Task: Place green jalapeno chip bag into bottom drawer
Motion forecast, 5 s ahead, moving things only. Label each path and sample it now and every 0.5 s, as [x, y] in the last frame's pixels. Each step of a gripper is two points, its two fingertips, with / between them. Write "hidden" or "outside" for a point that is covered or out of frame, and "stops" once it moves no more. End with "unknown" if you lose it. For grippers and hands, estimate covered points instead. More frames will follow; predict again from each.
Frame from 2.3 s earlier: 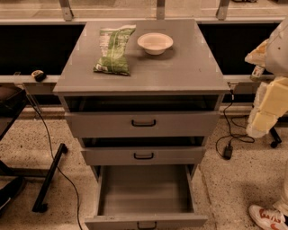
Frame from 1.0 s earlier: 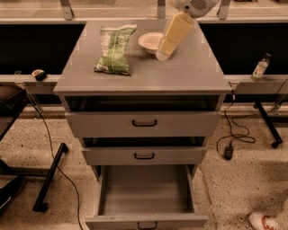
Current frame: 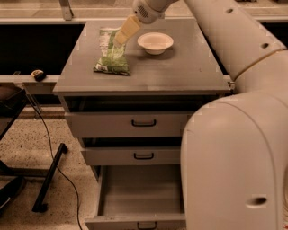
green jalapeno chip bag: [113, 51] [112, 52] [108, 56] [102, 55] [101, 55] [101, 55] [101, 55] [101, 55] [101, 55] [100, 55] [96, 53]
robot gripper: [116, 45]/[124, 30] [108, 50]/[117, 38] [102, 55]/[112, 42] [110, 39]/[117, 32] [126, 26]/[131, 22] [126, 37]/[132, 23] [123, 45]/[137, 19] [114, 50]/[129, 31] [107, 57]/[119, 40] [97, 60]/[108, 45] [91, 57]/[99, 49]

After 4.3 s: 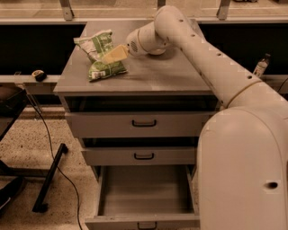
green jalapeno chip bag: [101, 56] [97, 54] [93, 47] [96, 44] [114, 52] [118, 69] [121, 85] [135, 125] [143, 145] [150, 151] [151, 163]
robot gripper: [99, 61]/[111, 43] [93, 58]/[102, 48] [90, 52]/[98, 44] [96, 50]/[105, 41] [116, 61]/[125, 48] [120, 75]/[128, 63] [124, 90]/[130, 78] [138, 130]/[143, 118] [146, 150]/[152, 139] [153, 158]/[160, 147] [155, 169]/[162, 159]

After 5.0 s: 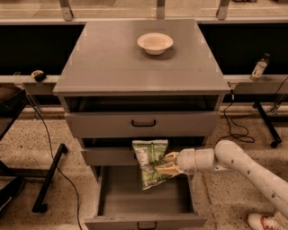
green jalapeno chip bag: [151, 163] [151, 166] [147, 174] [144, 182] [141, 184] [141, 189] [140, 194] [140, 195] [140, 195] [138, 194] [137, 193]
robot gripper: [155, 169]/[162, 159] [153, 172]/[160, 162] [149, 180]/[156, 172] [145, 188]/[152, 180] [143, 190]/[150, 181] [142, 195]/[149, 186] [142, 199]/[148, 192] [142, 201]/[147, 192] [141, 203]/[147, 191] [145, 210]/[150, 187] [149, 217]/[153, 182]

